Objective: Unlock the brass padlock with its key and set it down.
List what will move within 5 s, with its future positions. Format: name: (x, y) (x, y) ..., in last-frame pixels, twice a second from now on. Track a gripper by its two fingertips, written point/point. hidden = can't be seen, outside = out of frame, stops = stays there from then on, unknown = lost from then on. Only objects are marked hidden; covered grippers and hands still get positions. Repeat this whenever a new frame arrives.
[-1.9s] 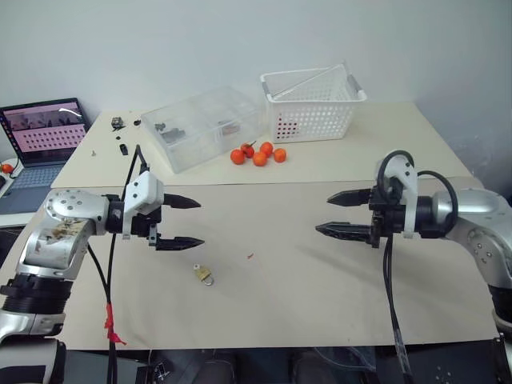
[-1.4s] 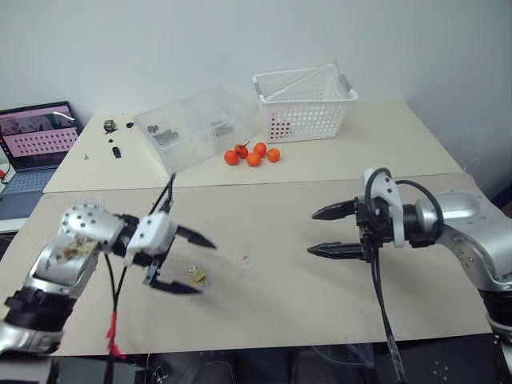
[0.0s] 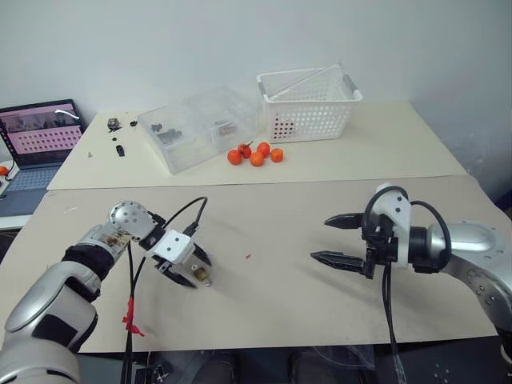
brass padlock: (203, 276) (221, 269) (242, 260) (264, 250) (262, 251) (262, 251) (262, 251) (261, 251) (258, 250) stops
small silver key: (196, 268) (212, 263) (231, 256) (251, 250) (250, 250) (250, 250) (250, 250) (249, 250) (246, 250) stops
left gripper: (212, 266)/(197, 288) (226, 264)/(219, 277) (247, 253)/(244, 265) (268, 243)/(270, 254) (268, 236)/(275, 260) (230, 231)/(230, 264) (202, 241)/(197, 277) (197, 241)/(193, 278) (201, 209)/(202, 243) stops
right gripper: (324, 222)/(310, 254) (323, 224)/(309, 255) (323, 226)/(308, 256) (322, 227)/(306, 257) (321, 224)/(305, 254) (311, 224)/(301, 255) (288, 224)/(279, 255) (268, 222)/(256, 249) (265, 229)/(252, 256) (261, 232)/(247, 258) (259, 238)/(248, 266)

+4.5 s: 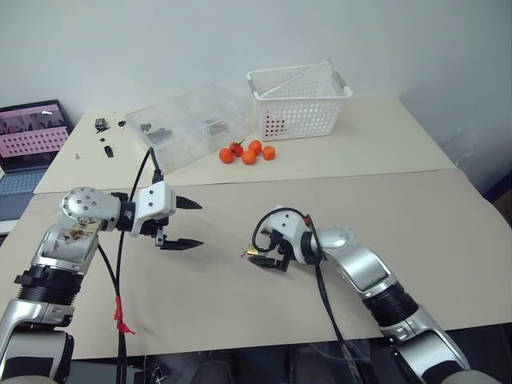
brass padlock: (254, 250) (254, 250) (252, 252) (268, 236) (283, 221) (285, 221) (283, 220) (282, 220) (285, 219) (290, 217) (293, 216)
small silver key: (244, 250) (244, 250) (241, 251) (255, 236) (269, 220) (271, 219) (269, 219) (269, 218) (272, 216) (277, 214) (279, 212)
left gripper: (202, 208)/(204, 243) (204, 210)/(205, 245) (206, 210)/(206, 246) (224, 216)/(227, 236) (243, 221)/(248, 226) (255, 215)/(258, 217) (262, 214)/(265, 216) (268, 215)/(270, 217) (273, 214)/(275, 216) (278, 211)/(279, 214) (282, 206)/(282, 212)
right gripper: (261, 232)/(247, 258) (259, 238)/(248, 266) (249, 247)/(246, 256) (264, 230)/(261, 242) (278, 212)/(276, 228) (282, 212)/(278, 228) (280, 212)/(276, 228) (279, 211)/(275, 227) (282, 210)/(277, 226) (286, 208)/(281, 223) (288, 207)/(284, 222)

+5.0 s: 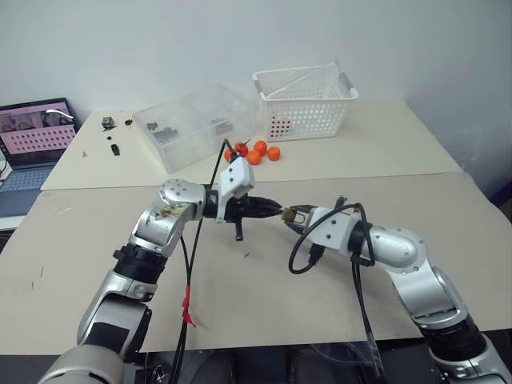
brass padlock: (293, 216) (287, 218) (288, 219) (290, 219) (290, 218) (290, 218) (290, 218) (291, 218) (283, 215) (272, 213) (278, 220)
left gripper: (282, 206)/(282, 212) (283, 186)/(288, 187) (278, 204)/(282, 206) (275, 225)/(280, 228) (280, 224)/(284, 227) (286, 218)/(290, 222) (290, 219)/(295, 223) (290, 218)/(294, 221) (281, 214)/(284, 217) (270, 211)/(273, 214) (275, 218)/(278, 220)
right gripper: (288, 207)/(284, 222) (282, 210)/(277, 225) (284, 210)/(280, 226) (286, 210)/(282, 226) (286, 210)/(282, 226) (286, 210)/(282, 226) (286, 210)/(282, 226) (287, 210)/(284, 226) (297, 214)/(289, 238) (306, 216)/(302, 224) (291, 210)/(288, 213)

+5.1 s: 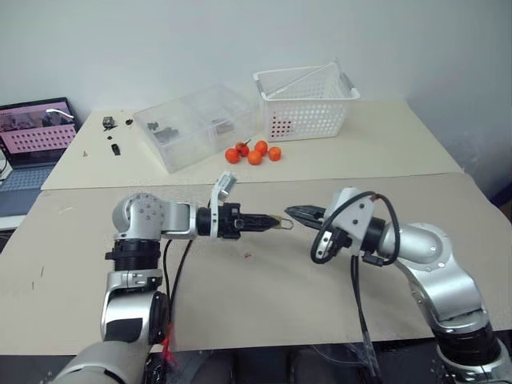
brass padlock: (280, 222) (281, 225) (278, 224) (276, 222) (273, 223) (270, 222) (269, 222) (270, 222) (266, 227) (287, 234) (294, 256)
left gripper: (277, 220)/(280, 222) (278, 224)/(281, 226) (275, 223)/(277, 225) (272, 220)/(275, 223) (270, 221)/(272, 223) (268, 220)/(271, 221) (267, 218)/(270, 220) (267, 218)/(270, 219) (264, 223)/(266, 225) (286, 230)/(289, 233) (294, 250)/(296, 254)
right gripper: (286, 208)/(284, 211) (284, 216)/(282, 219) (281, 216)/(279, 219) (279, 217)/(277, 221) (279, 218)/(276, 221) (281, 220)/(279, 223) (282, 221)/(279, 224) (283, 231)/(281, 234) (307, 224)/(300, 248) (299, 220)/(290, 261) (302, 210)/(286, 251)

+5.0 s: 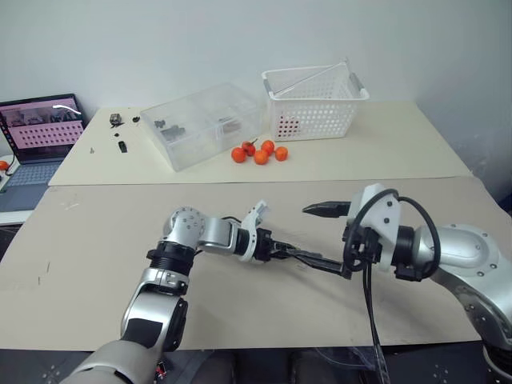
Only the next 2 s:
brass padlock: (294, 256) (286, 258) (281, 258) stops
left gripper: (294, 250)/(296, 254) (287, 252)/(290, 256) (263, 243)/(268, 248) (245, 235)/(251, 240) (227, 227)/(234, 233)

